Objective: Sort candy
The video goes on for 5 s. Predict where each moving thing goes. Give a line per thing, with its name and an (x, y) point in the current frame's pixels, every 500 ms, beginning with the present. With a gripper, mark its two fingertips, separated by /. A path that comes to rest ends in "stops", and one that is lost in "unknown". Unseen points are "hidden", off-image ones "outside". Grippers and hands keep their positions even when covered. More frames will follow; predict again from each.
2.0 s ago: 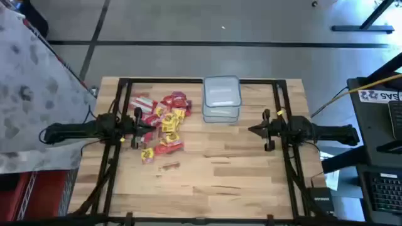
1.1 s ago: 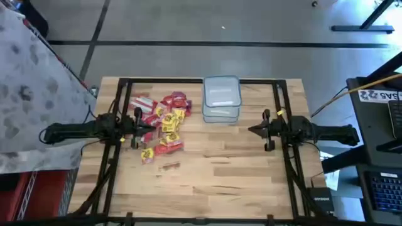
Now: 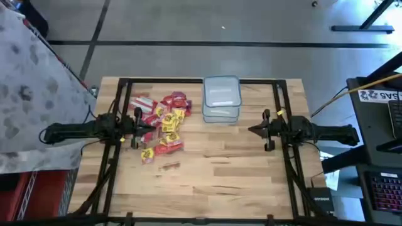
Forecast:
clear plastic container: (222, 95) (222, 95) (222, 95) (222, 95) (222, 95) (222, 95) (221, 94) (223, 99) (227, 109) (227, 123) (220, 145)
blue-rimmed clear lid: (222, 91) (222, 91) (222, 91) (222, 91) (222, 91) (222, 91) (221, 90) (223, 95) (228, 105) (227, 120) (221, 143)
left gripper: (156, 129)/(156, 127) (140, 102)/(139, 100) (157, 97)/(156, 96) (205, 104)/(205, 103) (209, 121)/(211, 109) (212, 115)/(215, 103) (211, 109)/(213, 102) (213, 113)/(214, 109) (217, 123)/(216, 121) (217, 139)/(216, 137) (212, 163)/(211, 160)

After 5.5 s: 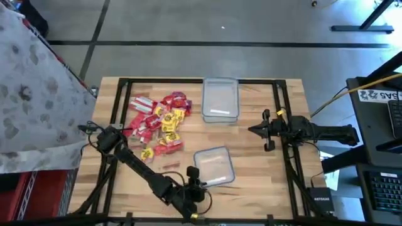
clear plastic container: (214, 168) (211, 167) (209, 167) (206, 166) (204, 165) (203, 164) (204, 164) (205, 163) (206, 164) (207, 164) (206, 160)
blue-rimmed clear lid: (214, 166) (212, 166) (209, 166) (206, 165) (204, 164) (203, 163) (204, 163) (205, 162) (206, 162) (207, 163) (206, 158)
left gripper: (207, 186)/(206, 183) (206, 178)/(204, 174) (205, 169)/(202, 165) (201, 169)/(201, 164) (198, 168)/(199, 163) (197, 167)/(198, 162) (202, 164)/(202, 159) (202, 164)/(204, 159) (203, 164)/(205, 159) (203, 164)/(205, 159) (203, 161)/(204, 156)
right gripper: (248, 128)/(248, 129) (247, 139)/(247, 141) (246, 150)/(247, 153) (235, 157)/(237, 160) (227, 163)/(228, 167) (221, 164)/(224, 172) (222, 161)/(225, 168) (222, 168)/(226, 175) (224, 170)/(229, 179) (226, 173)/(232, 182) (229, 161)/(231, 169)

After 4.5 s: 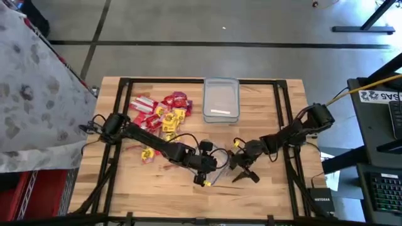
clear plastic container: (207, 164) (206, 160) (205, 156) (201, 162) (198, 167) (195, 170) (197, 172) (200, 167) (203, 163) (204, 159) (200, 166)
blue-rimmed clear lid: (207, 163) (206, 158) (205, 153) (201, 160) (198, 166) (195, 169) (197, 171) (200, 166) (203, 161) (204, 157) (200, 165)
left gripper: (203, 164)/(205, 159) (203, 161)/(204, 156) (203, 157)/(203, 152) (202, 163)/(200, 158) (200, 167)/(197, 163) (197, 169)/(195, 165) (199, 171)/(197, 167) (201, 167)/(198, 163) (202, 163)/(199, 159) (203, 159)/(200, 156) (201, 167)/(198, 164)
right gripper: (226, 173)/(232, 182) (229, 161)/(231, 169) (231, 149)/(231, 157) (227, 151)/(226, 159) (223, 156)/(224, 165) (223, 170)/(225, 179) (218, 169)/(219, 177) (221, 169)/(223, 177) (225, 169)/(228, 177) (227, 164)/(230, 173) (228, 140)/(225, 152)

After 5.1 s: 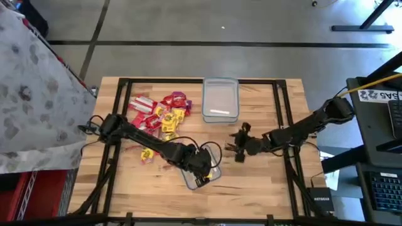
clear plastic container: (199, 168) (199, 168) (200, 167) (204, 165) (208, 166) (210, 168) (217, 163) (217, 163) (217, 163) (217, 162) (217, 159)
blue-rimmed clear lid: (199, 168) (199, 168) (200, 167) (204, 164) (208, 165) (210, 167) (217, 161) (217, 161) (217, 161) (217, 160) (219, 152)
left gripper: (201, 169)/(198, 166) (202, 166)/(199, 163) (202, 168)/(199, 164) (205, 168)/(203, 164) (209, 168)/(206, 164) (210, 170)/(207, 166) (215, 166)/(212, 162) (215, 166)/(212, 162) (215, 167)/(213, 164) (215, 173)/(213, 169) (215, 176)/(213, 173)
right gripper: (229, 136)/(225, 148) (229, 183)/(234, 191) (221, 176)/(223, 185) (226, 167)/(226, 176) (228, 171)/(227, 180) (229, 176)/(231, 188) (235, 183)/(241, 191) (233, 180)/(238, 185) (226, 175)/(230, 180) (223, 176)/(224, 178) (224, 164)/(225, 166)

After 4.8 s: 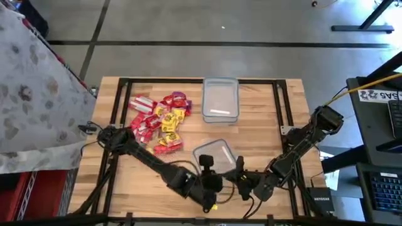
blue-rimmed clear lid: (215, 158) (225, 144) (244, 137) (245, 141) (253, 145) (252, 146) (250, 146) (249, 147) stops
left gripper: (214, 177)/(213, 173) (216, 175)/(214, 173) (215, 171)/(213, 169) (213, 173)/(212, 171) (202, 171)/(201, 169) (183, 176)/(182, 174) (202, 186)/(202, 184) (182, 167)/(182, 166) (161, 146)/(161, 145) (158, 139)/(158, 137) (159, 143)/(159, 141)
right gripper: (220, 174)/(221, 176) (231, 149)/(230, 151) (247, 138)/(246, 139) (249, 148)/(249, 150) (255, 159)/(254, 160) (254, 161)/(254, 163) (253, 161)/(253, 163) stops

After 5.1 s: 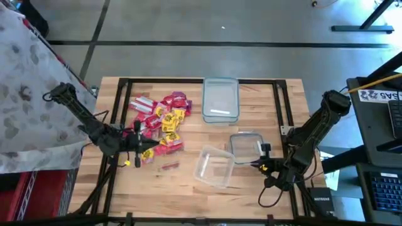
blue-rimmed clear lid: (247, 148) (246, 149) (252, 148) (260, 140) stops
left gripper: (160, 144)/(160, 142) (157, 143)/(157, 140) (163, 131)/(163, 129) (164, 128)/(163, 126) (161, 144)/(160, 141) (169, 158)/(164, 150) (165, 156)/(160, 147) (164, 155)/(159, 146) (163, 153)/(161, 149) (175, 156)/(172, 152) (186, 159)/(184, 156)
right gripper: (250, 163)/(250, 164) (249, 164)/(249, 166) (255, 160)/(255, 162) (259, 152)/(258, 157) (245, 148)/(244, 161) (236, 148)/(237, 162) (236, 150)/(237, 163) (238, 153)/(239, 166) (242, 159)/(244, 172) stops

